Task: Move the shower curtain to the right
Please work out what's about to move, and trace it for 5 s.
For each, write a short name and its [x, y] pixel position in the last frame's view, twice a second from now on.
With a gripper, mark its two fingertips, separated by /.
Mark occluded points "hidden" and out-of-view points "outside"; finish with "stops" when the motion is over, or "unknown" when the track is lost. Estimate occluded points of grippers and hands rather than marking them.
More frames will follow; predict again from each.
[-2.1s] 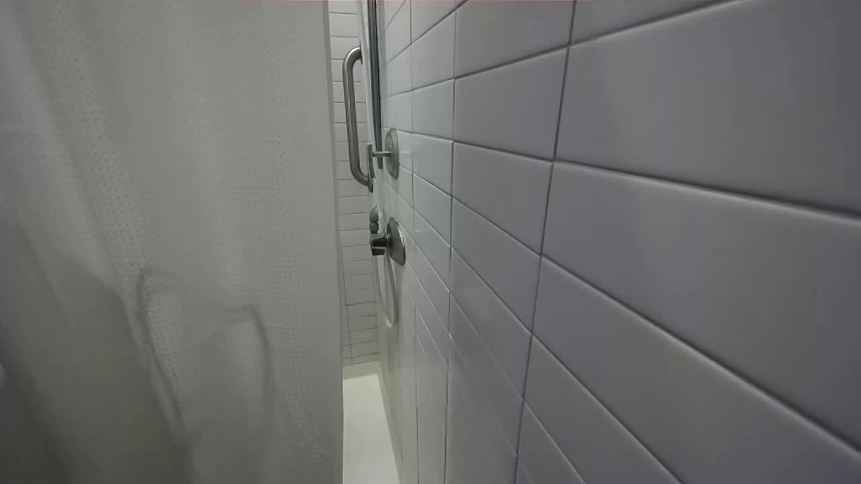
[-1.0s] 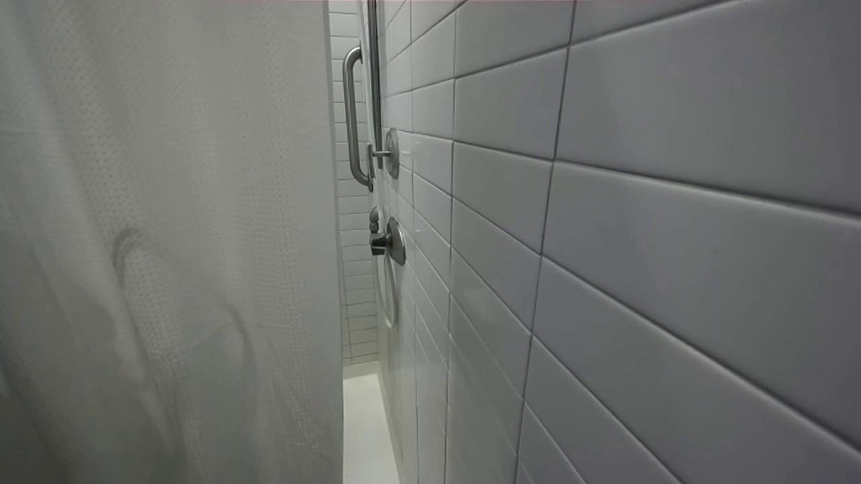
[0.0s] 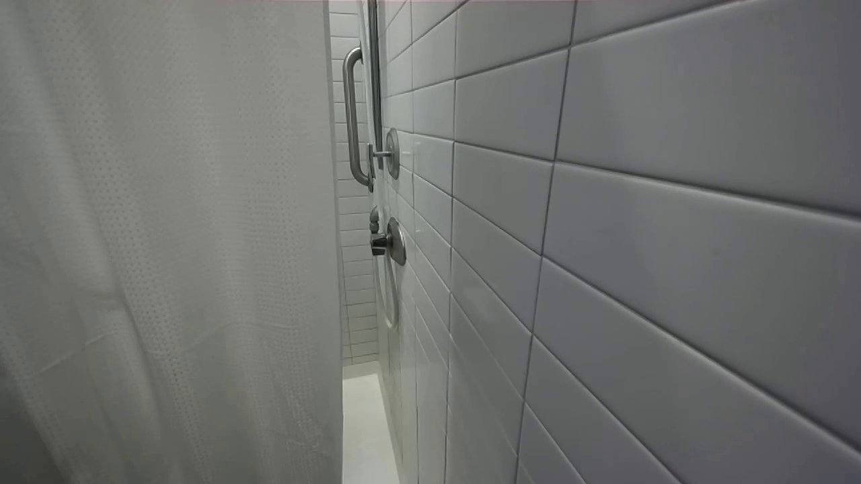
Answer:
white shower curtain: [170, 242] [170, 242] [170, 242] [170, 242] [170, 242] [170, 242] [173, 241] [185, 234] [203, 227] [217, 222] [218, 222]

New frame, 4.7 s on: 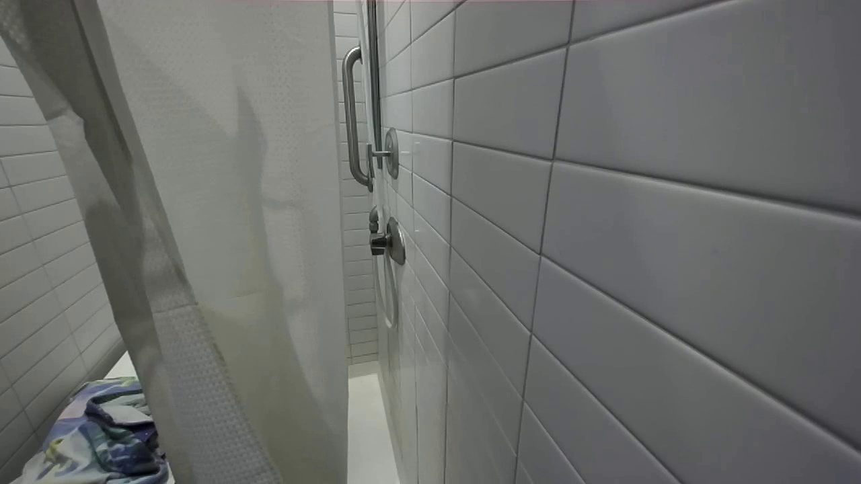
white shower curtain: [219, 222] [217, 222] [256, 223] [299, 224] [342, 225] [331, 209] [332, 211] [325, 220] [308, 222] [317, 229] [342, 236]

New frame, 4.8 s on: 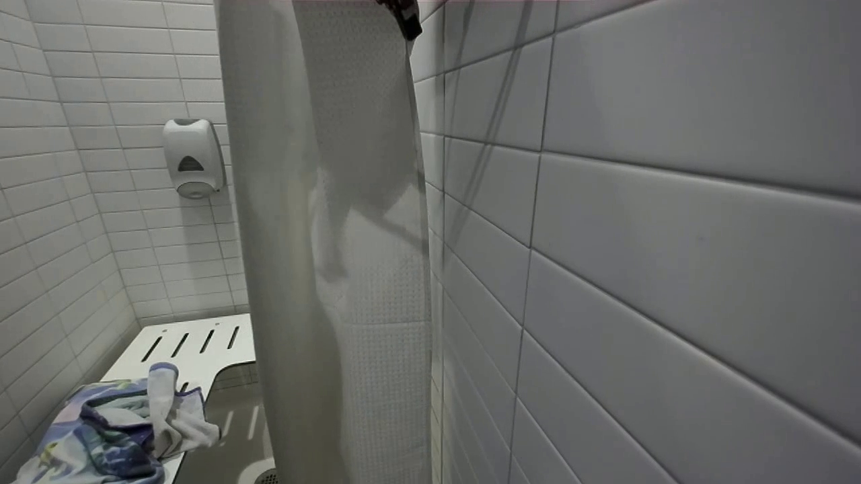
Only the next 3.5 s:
white shower curtain: [336, 237] [350, 234] [364, 232] [329, 228] [312, 234] [305, 237] [325, 234] [329, 234]
black robot gripper: [406, 38]/[416, 34] [403, 23]/[417, 22] [400, 9]/[418, 10] outside outside outside [47, 0]/[120, 3] [49, 41]/[125, 28]

